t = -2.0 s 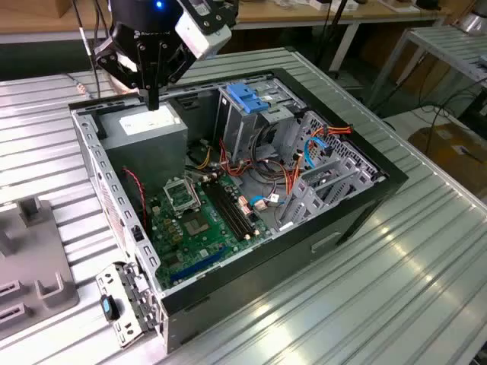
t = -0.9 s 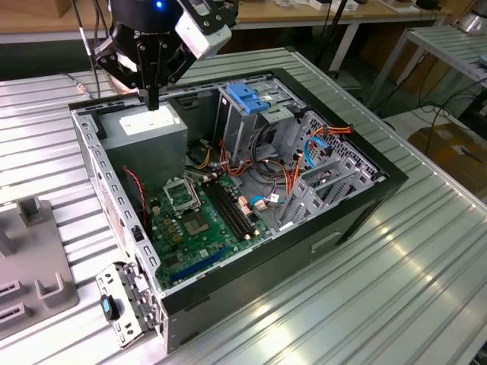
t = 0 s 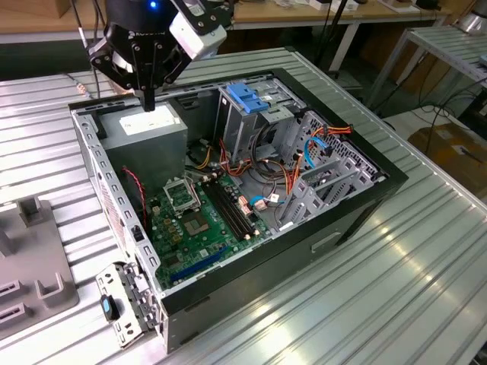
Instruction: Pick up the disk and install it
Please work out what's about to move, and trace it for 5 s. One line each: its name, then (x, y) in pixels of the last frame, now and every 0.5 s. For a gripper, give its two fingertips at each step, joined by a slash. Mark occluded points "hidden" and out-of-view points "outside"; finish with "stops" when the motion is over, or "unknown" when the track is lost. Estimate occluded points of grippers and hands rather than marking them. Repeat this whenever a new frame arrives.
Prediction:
gripper: (152, 110)/(152, 110) (150, 111)/(150, 111) (149, 111)/(149, 111) (149, 111)/(149, 111) (148, 111)/(148, 111) (148, 112)/(148, 112) (146, 112)/(145, 113) (141, 114)/(140, 114) (139, 115)/(138, 115) (136, 115)/(136, 115) (133, 116)/(133, 116)

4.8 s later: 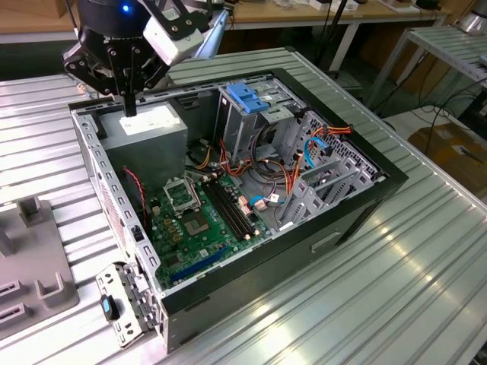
gripper: (134, 116)/(134, 116) (131, 117)/(130, 117) (128, 117)/(127, 117) (127, 117)/(126, 118) (126, 118)/(126, 118) (117, 120)/(117, 120) (113, 121)/(112, 121) (112, 121)/(112, 121) (112, 121)/(112, 121) (110, 121)/(110, 121) (106, 122)/(106, 123)

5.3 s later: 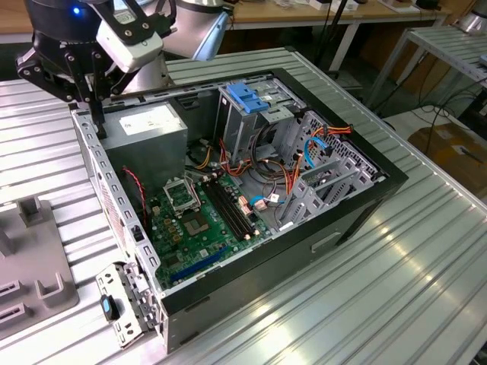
gripper: (103, 123)/(103, 123) (99, 124)/(98, 124) (98, 124)/(98, 125) (98, 124)/(98, 125) (96, 125)/(96, 125) (93, 126)/(92, 126) (92, 126)/(91, 126) (92, 126)/(91, 126) (89, 126)/(89, 127) (85, 127)/(85, 127) (82, 128)/(81, 128)

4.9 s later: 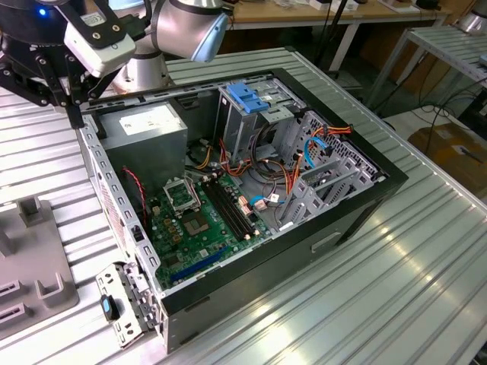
gripper: (83, 128)/(82, 128) (81, 128)/(80, 129) (79, 129)/(79, 129) (79, 129)/(78, 129) (79, 129)/(78, 129) (76, 130)/(75, 130) (68, 132)/(68, 132) (55, 135)/(55, 135) (49, 136)/(49, 137) stops

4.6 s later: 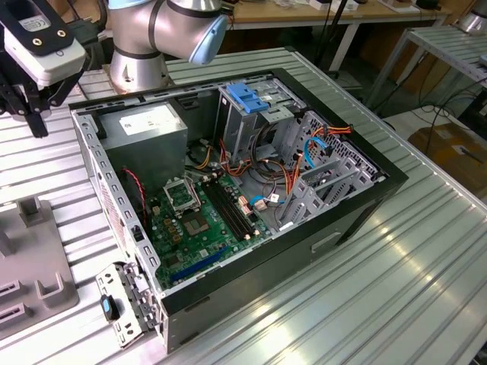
gripper: (47, 137)/(47, 137) (46, 137)/(45, 137) (45, 138)/(44, 138) (42, 138)/(42, 138) (31, 141)/(31, 141) (26, 142)/(25, 142) (23, 143)/(22, 143) (21, 143)/(21, 143) stops

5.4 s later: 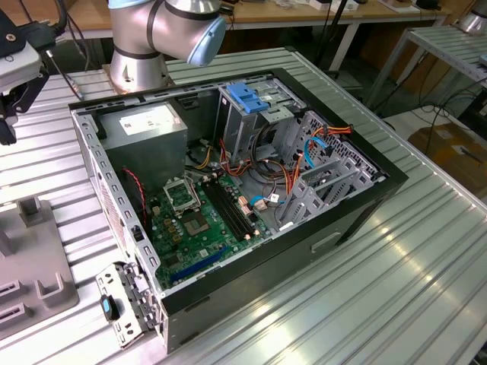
gripper: (15, 145)/(14, 145) (8, 147)/(7, 147) outside outside outside outside outside outside outside outside outside

